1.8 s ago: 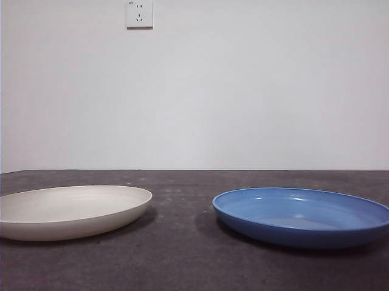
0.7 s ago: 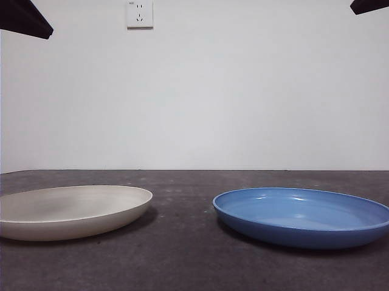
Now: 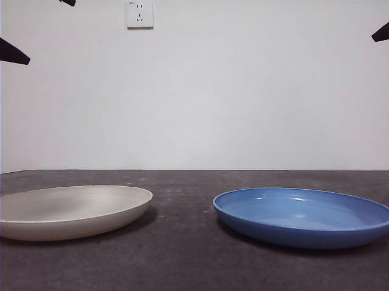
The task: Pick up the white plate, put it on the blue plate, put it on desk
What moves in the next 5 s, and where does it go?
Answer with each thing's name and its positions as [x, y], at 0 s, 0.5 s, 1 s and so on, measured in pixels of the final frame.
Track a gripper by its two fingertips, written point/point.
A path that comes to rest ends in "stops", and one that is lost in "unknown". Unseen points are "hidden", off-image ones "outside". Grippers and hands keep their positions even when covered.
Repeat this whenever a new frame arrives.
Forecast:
white plate: [69, 213] [69, 213] [69, 213] [69, 213] [69, 213] [69, 213] [73, 202] [108, 155] [205, 124] [280, 141] [300, 175]
left gripper: [74, 4]/[29, 61] [53, 48]/[11, 83] [41, 105]/[0, 124] [48, 161]/[0, 176] [42, 179]/[0, 192] [23, 200]/[0, 207] [20, 197]/[2, 199] [50, 143]/[33, 145] [140, 116]/[128, 122] [207, 131]/[198, 139] [224, 159]/[216, 165]

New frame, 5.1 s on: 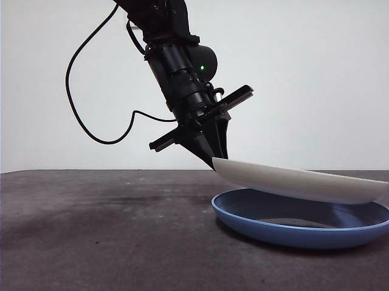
white plate: [301, 182] [295, 190] [283, 195] [278, 202] stops
blue plate: [302, 218] [298, 212] [287, 208] [283, 216] stops
left gripper: [226, 164]/[217, 170] [240, 174]/[210, 180] [261, 167]/[202, 182] [267, 112]/[213, 143] [265, 69]/[213, 105] outside outside outside outside outside outside
right gripper: outside outside outside outside outside outside outside outside [323, 85]/[380, 131] [313, 143]/[371, 179] [308, 188]/[364, 214]

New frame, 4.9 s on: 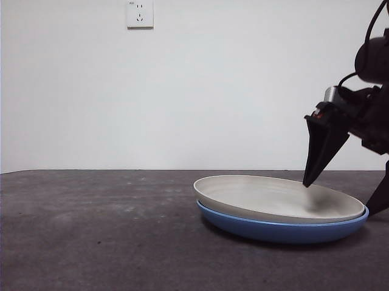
white plate: [278, 202] [278, 202] [273, 199] [251, 189] [206, 188] [180, 203] [184, 205] stops
blue plate: [283, 216] [283, 216] [278, 212] [257, 202] [212, 202] [185, 217] [188, 220] stops
right gripper: [306, 186]/[365, 214] [322, 203]/[356, 210] [330, 200]/[354, 200] [317, 190]/[335, 185] [276, 189]/[294, 184] [253, 205]/[269, 199] [239, 197]/[284, 216] [258, 123]/[319, 150] [319, 6]/[385, 43] outside outside

